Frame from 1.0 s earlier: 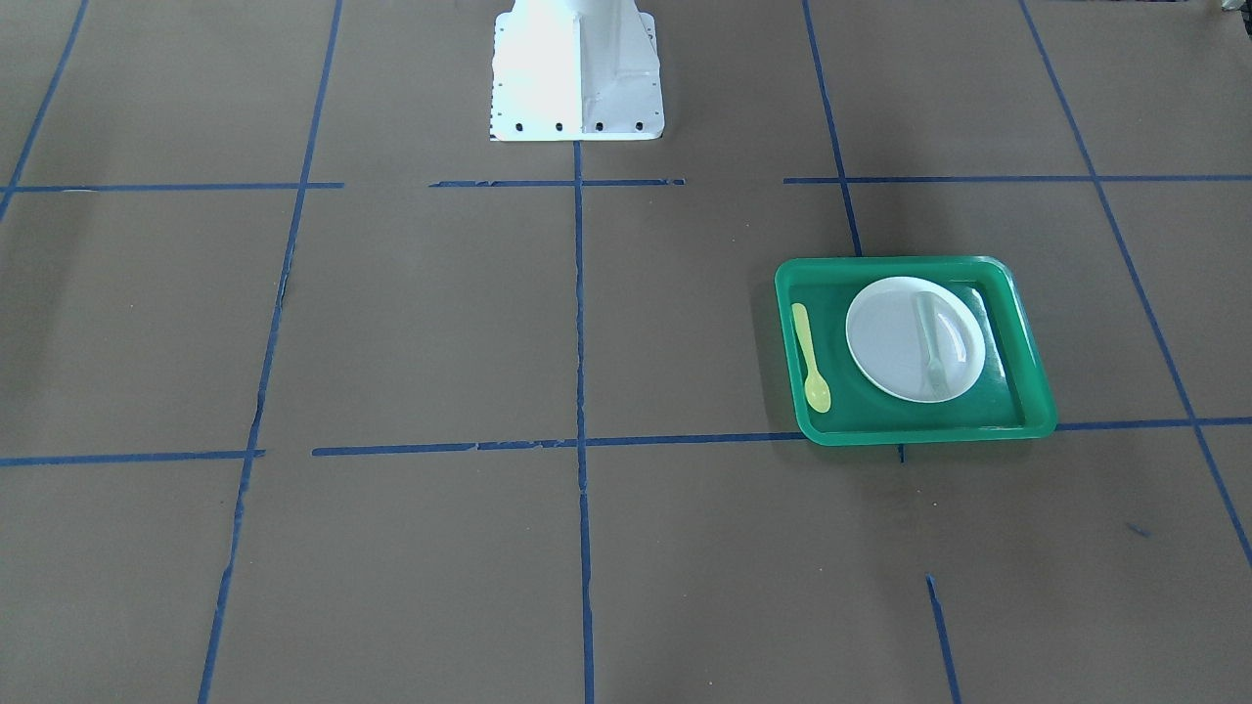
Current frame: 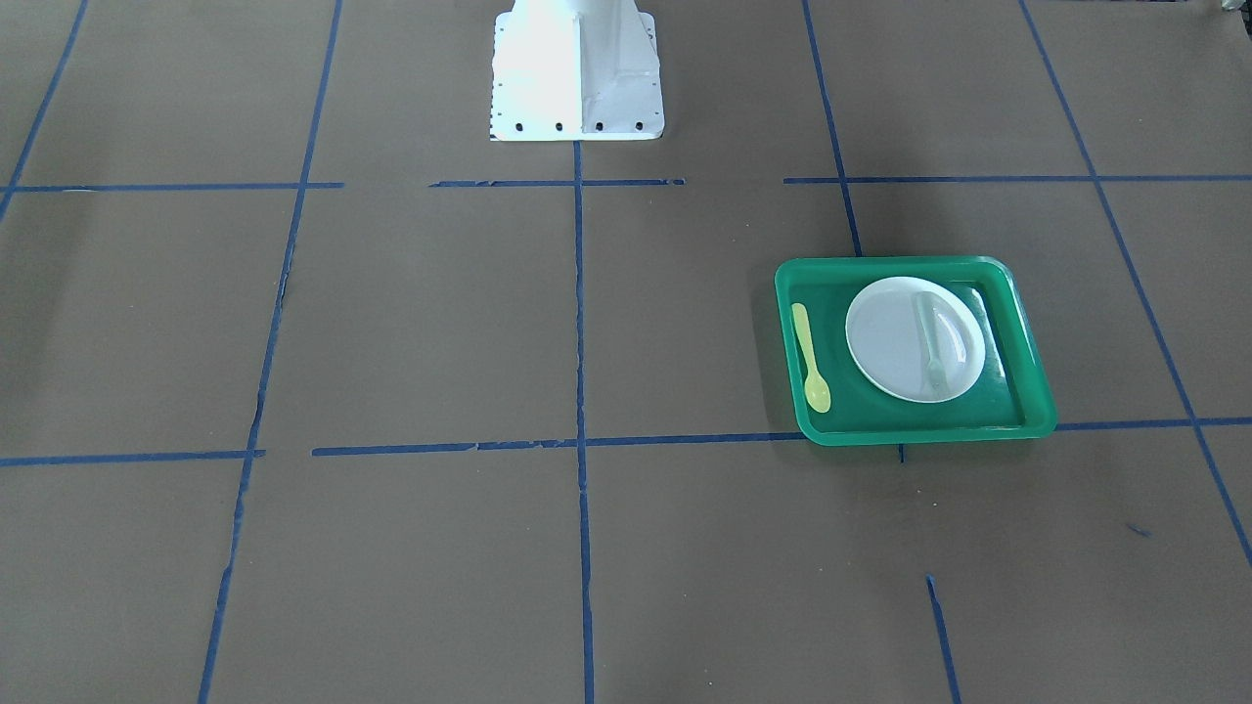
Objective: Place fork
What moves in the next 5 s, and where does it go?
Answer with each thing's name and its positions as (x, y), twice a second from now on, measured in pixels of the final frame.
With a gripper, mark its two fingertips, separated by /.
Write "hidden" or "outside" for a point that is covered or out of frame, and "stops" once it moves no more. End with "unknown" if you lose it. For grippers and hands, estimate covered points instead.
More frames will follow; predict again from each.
pale green plastic fork: (931, 340) (931, 340) (931, 340) (931, 340) (931, 340) (931, 340) (931, 340) (936, 340) (941, 340) (948, 341) (967, 344)
robot's left gripper: outside (1169, 305)/(1098, 289) (1032, 319)/(966, 309) (980, 329)/(917, 321) (961, 335)/(902, 328) (948, 340)/(901, 334) (947, 339)/(903, 334) (940, 339)/(909, 336) (928, 337)/(916, 335) (961, 334)/(949, 333) (989, 338)/(977, 337)

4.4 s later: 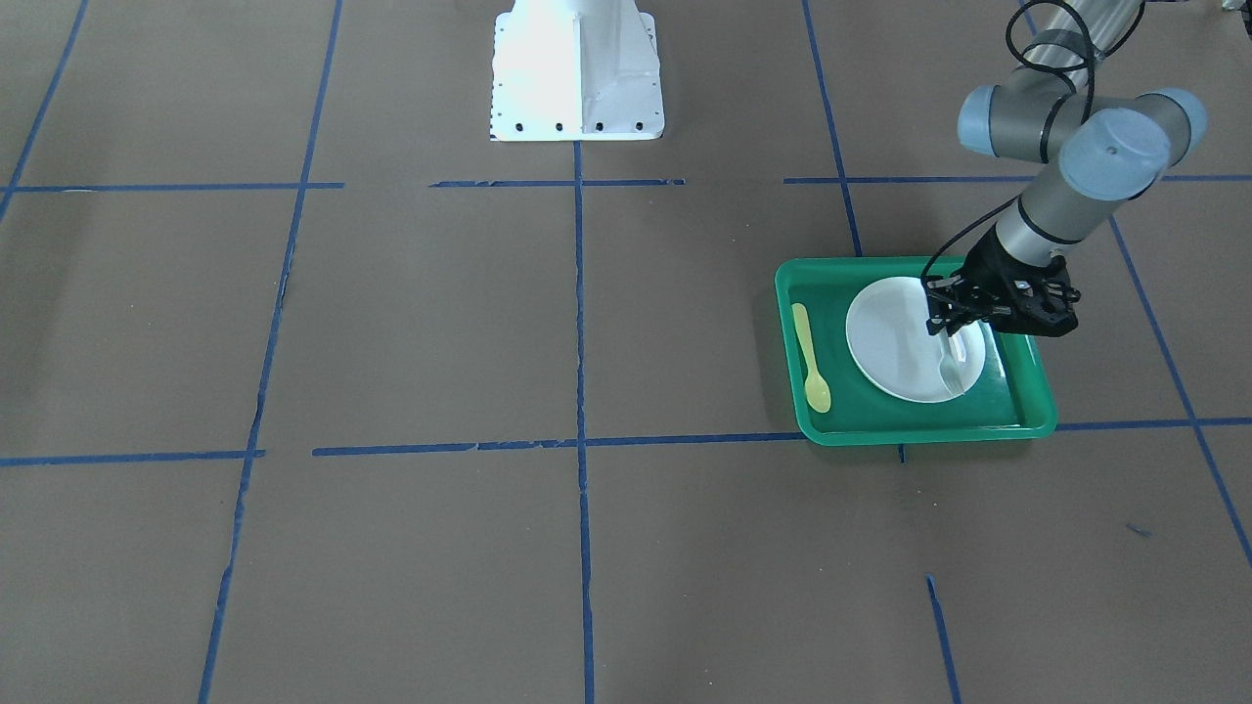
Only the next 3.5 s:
pale green plastic fork: (945, 340) (964, 343) (984, 347) stops
robot's left gripper: (953, 334)/(941, 333) (987, 337)/(976, 336) (999, 337)/(987, 336) (1022, 335)/(977, 334) (1102, 336)/(1037, 334) outside/(1198, 303) outside outside

